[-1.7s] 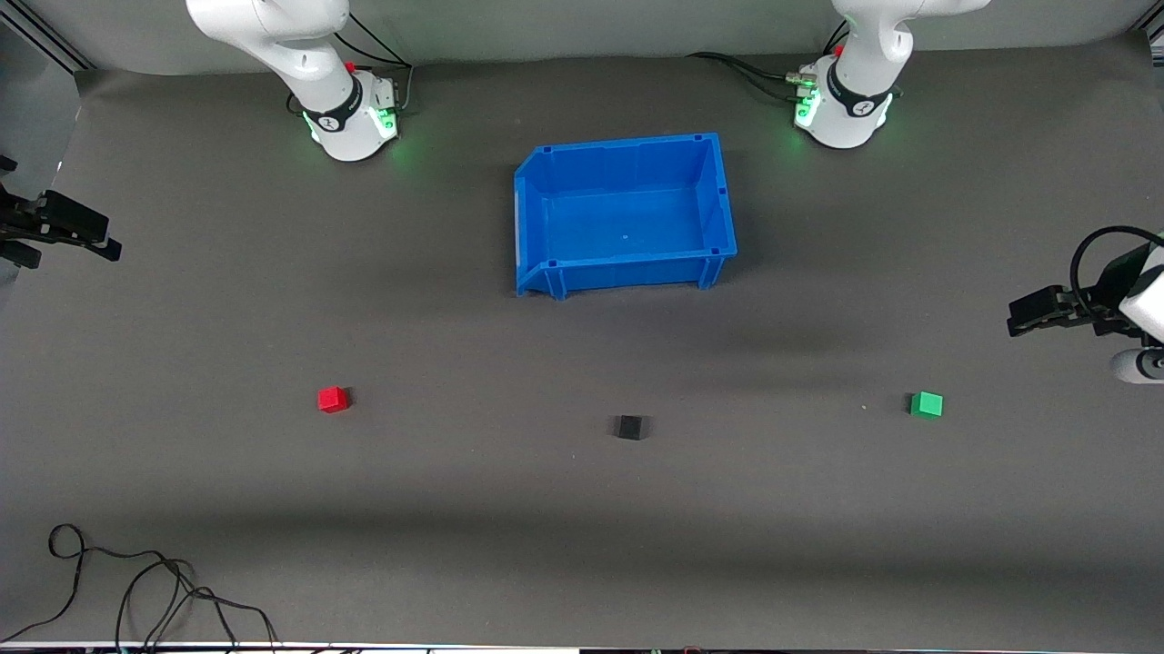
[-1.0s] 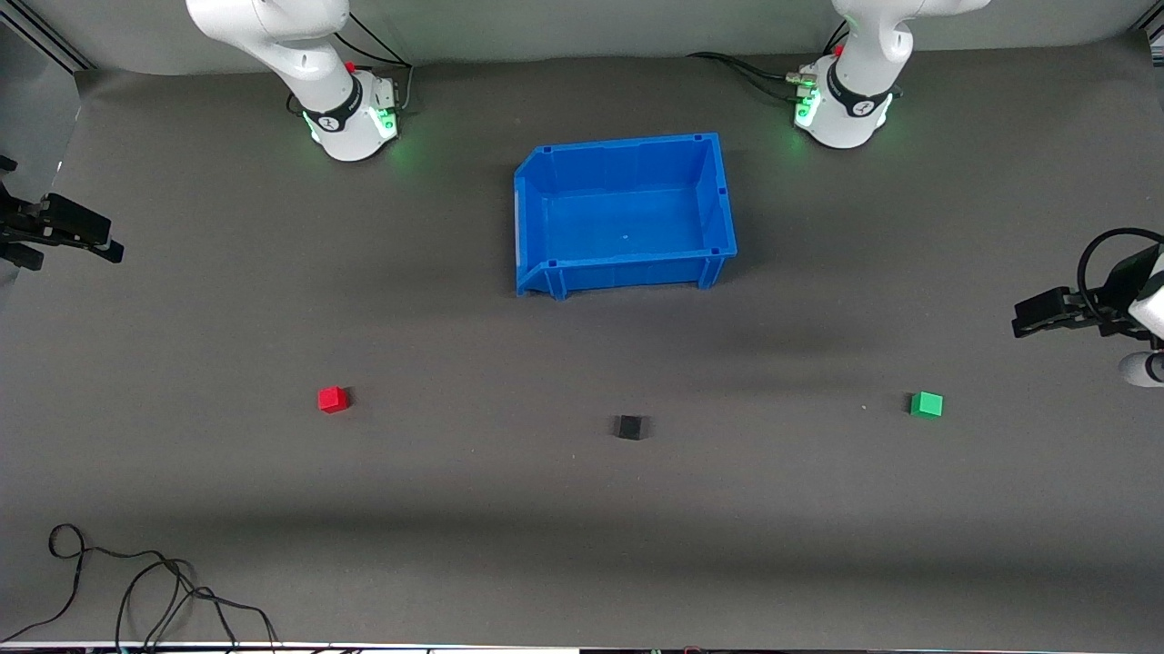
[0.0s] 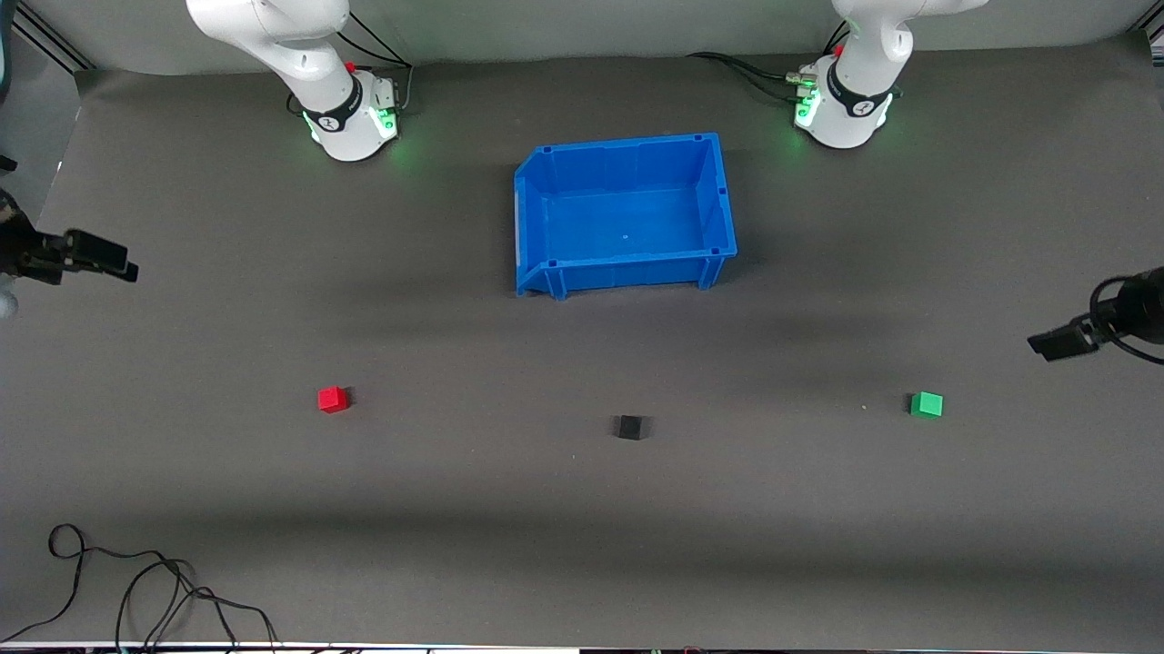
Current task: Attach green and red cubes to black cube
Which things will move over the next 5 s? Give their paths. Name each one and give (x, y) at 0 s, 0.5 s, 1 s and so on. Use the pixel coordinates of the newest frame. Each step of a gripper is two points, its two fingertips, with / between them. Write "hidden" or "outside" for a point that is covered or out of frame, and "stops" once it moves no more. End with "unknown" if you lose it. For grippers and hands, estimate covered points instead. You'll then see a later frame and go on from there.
red cube: (333, 400) (333, 400) (333, 400) (333, 400) (333, 400) (333, 400) (333, 400) (333, 401) (336, 407) (361, 420) (394, 436)
green cube: (928, 405) (928, 405) (928, 405) (928, 405) (928, 405) (928, 405) (926, 404) (928, 406) (938, 411) (902, 417) (851, 423)
robot's left gripper: (1035, 343)/(1099, 311) (1014, 387)/(1047, 333) (987, 412)/(991, 356) (967, 424)/(964, 374) (938, 421)/(938, 378) (930, 424)/(931, 382) (925, 419)/(925, 391) (928, 419)/(928, 399) (938, 423)/(937, 402) (917, 436)/(913, 414) (881, 441)/(877, 419)
robot's right gripper: (63, 277)/(133, 274) (138, 299)/(173, 336) (218, 352)/(240, 397) (276, 380)/(289, 424) (305, 388)/(314, 432) (325, 391)/(333, 434) (330, 393)/(337, 433) (333, 391)/(340, 429) (337, 401)/(340, 420) (335, 405)/(338, 423) (372, 427)/(374, 448)

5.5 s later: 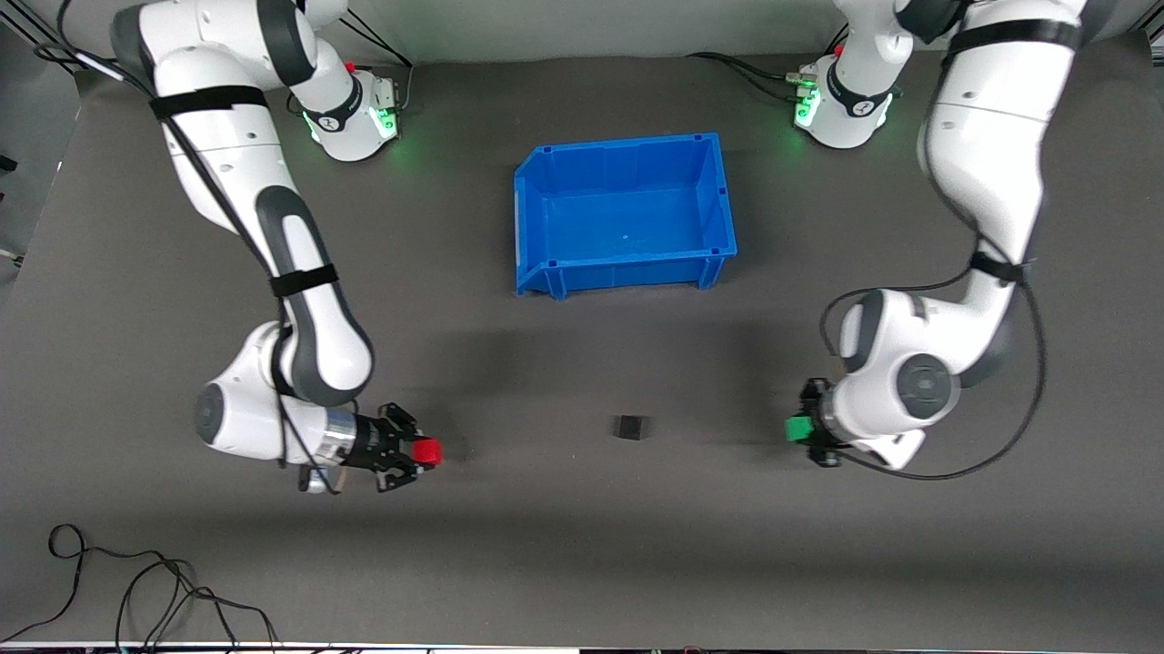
red cube: (426, 451) (487, 443) (549, 435) (595, 428) (598, 426) (600, 426) (602, 432) (605, 434) stops
green cube: (800, 429) (756, 435) (712, 442) (674, 445) (660, 439) stops
robot's left gripper: (800, 441)/(797, 420) (733, 442)/(732, 421) (696, 458)/(695, 438) (675, 460)/(673, 439) (662, 451)/(660, 431) (657, 449)/(656, 429) (652, 446)/(651, 427) (652, 446)/(651, 426) (654, 455)/(651, 415) (656, 461)/(653, 413) (711, 476)/(706, 422)
robot's right gripper: (430, 444)/(431, 466) (507, 455)/(506, 476) (576, 435)/(576, 456) (597, 423)/(597, 443) (596, 421)/(597, 441) (599, 421)/(599, 440) (600, 430)/(598, 449) (605, 429)/(603, 448) (612, 426)/(611, 446) (612, 415)/(609, 454) (611, 414)/(608, 462)

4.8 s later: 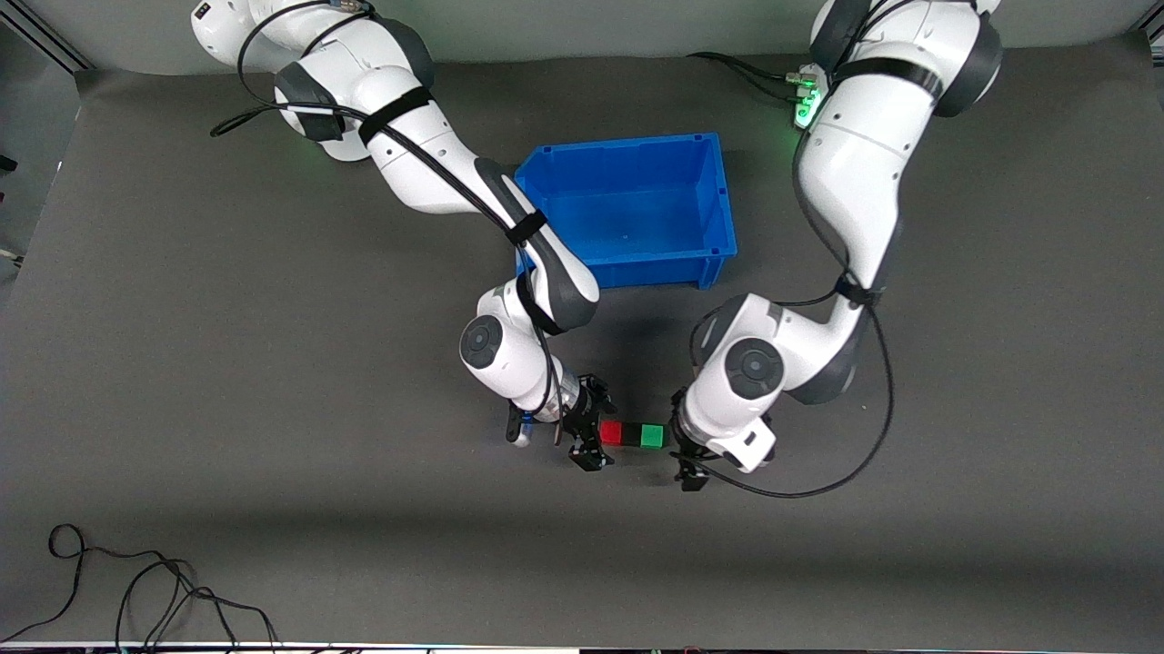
robot's left gripper: (679, 477)/(673, 426) (787, 452)/(793, 393) (922, 397)/(958, 349) (983, 328)/(1042, 302) (1006, 292)/(1075, 272) (1027, 267)/(1099, 259) (1016, 285)/(1097, 283) (1043, 284)/(1125, 280) (1044, 284)/(1127, 281) (1036, 283)/(1118, 283) (1037, 284)/(1119, 284)
robot's right gripper: (612, 414)/(608, 462) (584, 409)/(583, 462) (492, 388)/(498, 450) (336, 344)/(355, 405) (165, 305)/(211, 344) (82, 291)/(142, 313) (95, 288)/(156, 308) (94, 280)/(158, 298) (100, 258)/(162, 274) (107, 247)/(172, 252) (89, 240)/(154, 244)

